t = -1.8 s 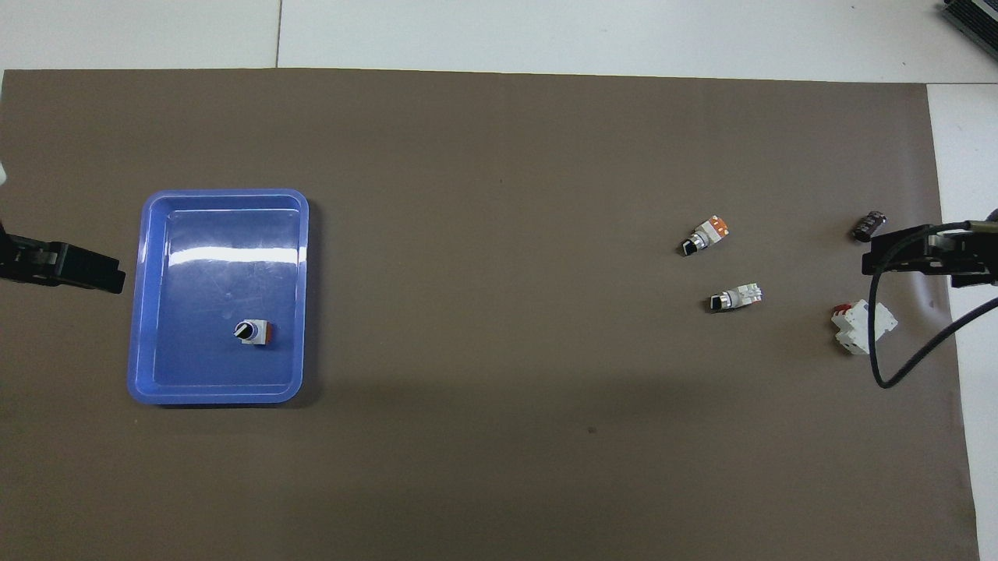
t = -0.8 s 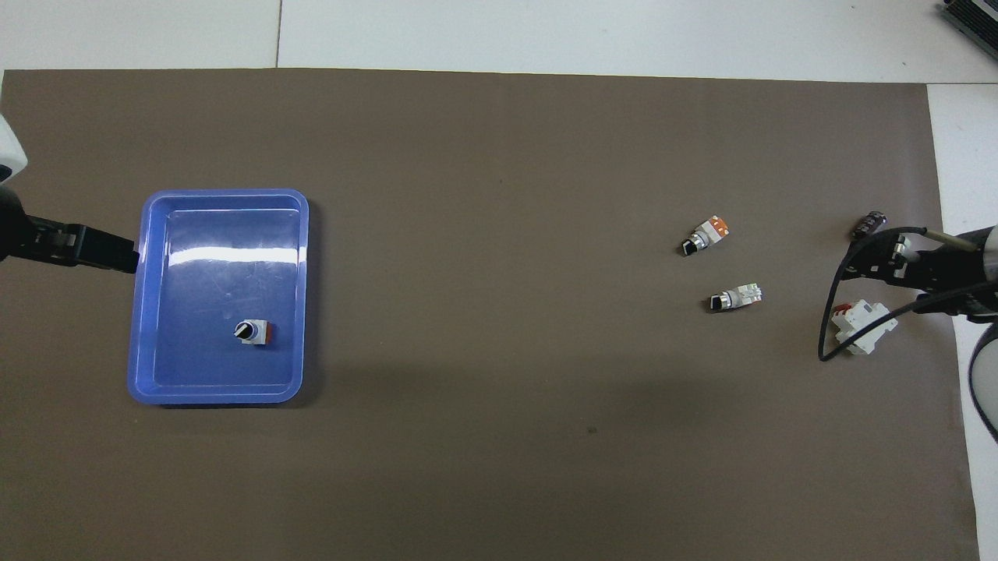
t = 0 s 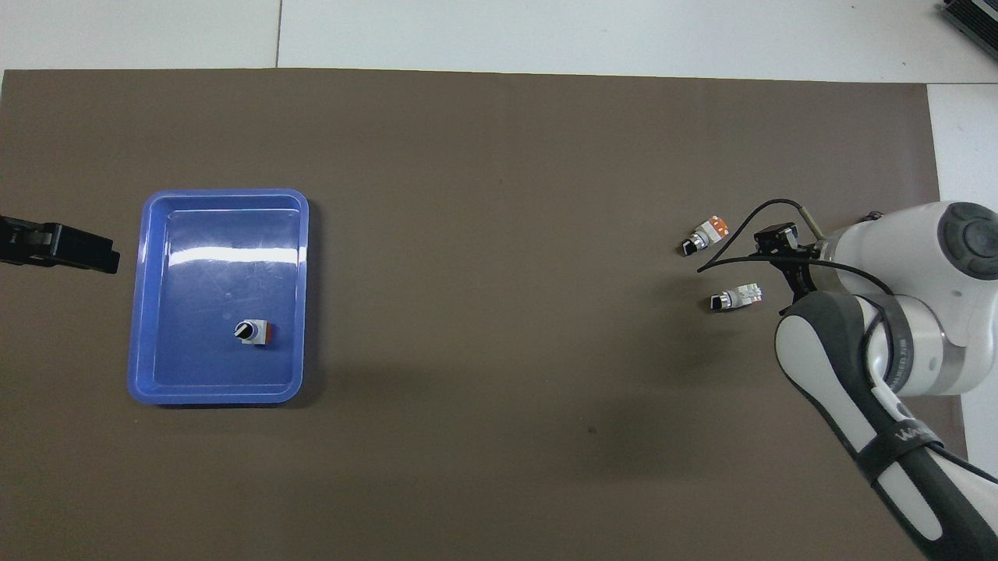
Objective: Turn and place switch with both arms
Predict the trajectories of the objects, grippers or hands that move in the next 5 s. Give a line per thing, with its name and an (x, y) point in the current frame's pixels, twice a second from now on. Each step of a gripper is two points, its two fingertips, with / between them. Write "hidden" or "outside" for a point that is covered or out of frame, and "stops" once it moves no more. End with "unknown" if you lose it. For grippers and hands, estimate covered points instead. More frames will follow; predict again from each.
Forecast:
white selector switch with black knob and green base: (736, 298) (736, 298) (736, 298) (738, 293) (692, 285) (604, 277) (515, 269) (440, 246) (387, 245) (366, 255) (366, 256)
robot's left gripper: (106, 261)/(17, 254) (106, 261)/(17, 254) (106, 261)/(17, 254) (106, 261)/(17, 254) (106, 261)/(17, 254) (106, 261)/(17, 254) (112, 266)/(23, 257) (117, 282)/(25, 269) (166, 283)/(78, 265) (238, 271)/(175, 254) (296, 256)/(256, 238)
robot's right gripper: (785, 300)/(756, 248) (765, 303)/(743, 252) (750, 303)/(730, 255) (740, 295)/(731, 277) (713, 275)/(705, 255) (594, 251)/(587, 226) (506, 267)/(499, 239) (429, 259)/(429, 228) (366, 264)/(368, 232) (361, 272)/(361, 241) (362, 272)/(362, 241)

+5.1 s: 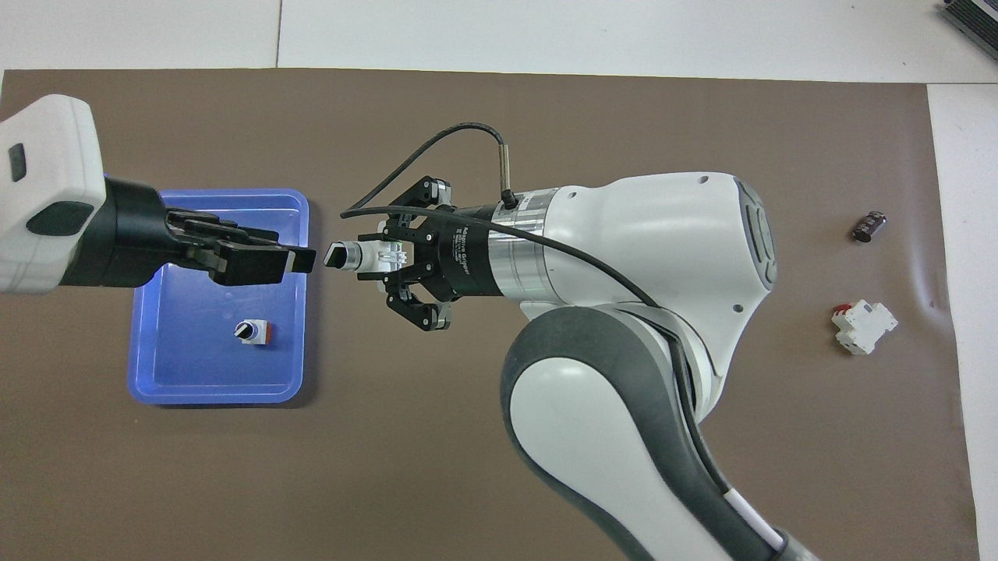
white selector switch with black knob and green base: (366, 256) (366, 256) (372, 253) (368, 256) (368, 256) (368, 257) (367, 263) (372, 266) (378, 265) stops
robot's left gripper: (307, 259)/(271, 241) (315, 262)/(296, 251) (339, 249)/(315, 235) (350, 252)/(329, 240) (342, 247)/(336, 244) (341, 247)/(335, 247) (340, 252)/(333, 255) (341, 255)/(335, 260) (344, 254)/(339, 262) (347, 255)/(345, 264) (348, 256)/(346, 267)

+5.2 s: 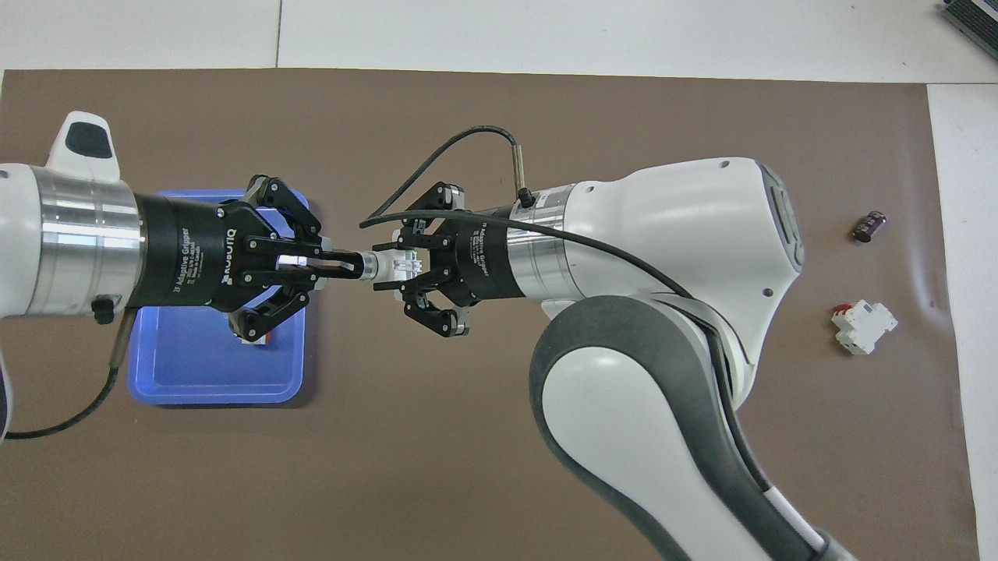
white selector switch with black knob and green base: (385, 266) (396, 275) (391, 286) (338, 306) (279, 306) (252, 282) (237, 291) stops
robot's left gripper: (348, 257)/(346, 267) (363, 267)/(361, 277) (359, 275)/(356, 285) (314, 307)/(309, 314) (250, 302)/(244, 305) (234, 270)/(228, 271) (225, 287)/(219, 286) (244, 279)/(192, 269) (213, 254)/(141, 235) (149, 231)/(63, 209) (130, 235)/(45, 217)
robot's right gripper: (378, 282)/(377, 251) (384, 291)/(381, 239) (447, 290)/(426, 202) (558, 255)/(509, 188) (735, 229)/(664, 195) (911, 254)/(825, 239) (954, 264)/(864, 249) (959, 272)/(869, 260) (968, 283)/(876, 273) stops

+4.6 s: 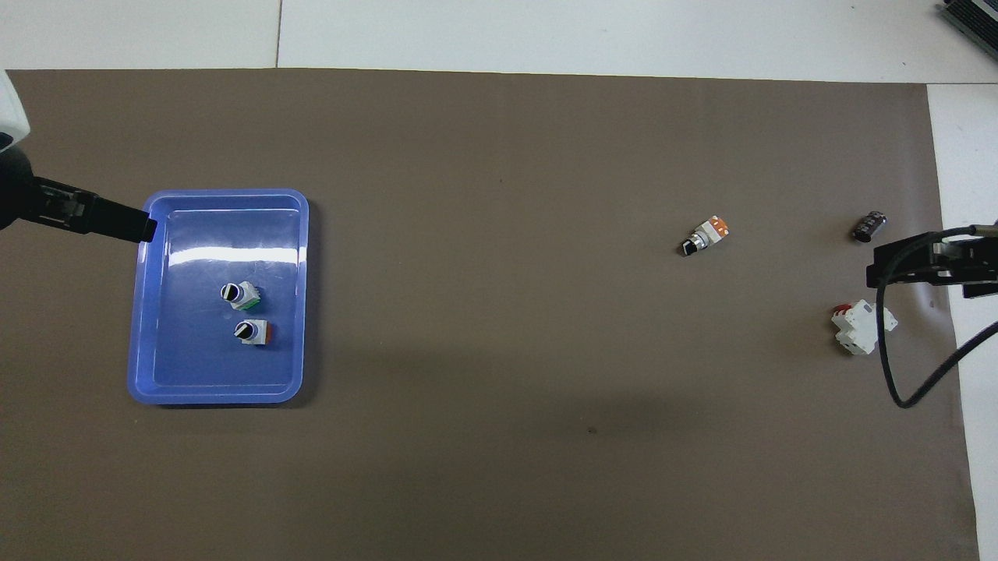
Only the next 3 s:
robot's left gripper: (144, 229)/(58, 208) (134, 239)/(49, 221) (141, 256)/(57, 236) (131, 275)/(42, 256) (135, 287)/(48, 276) (132, 293)/(43, 282) (121, 290)/(29, 281)

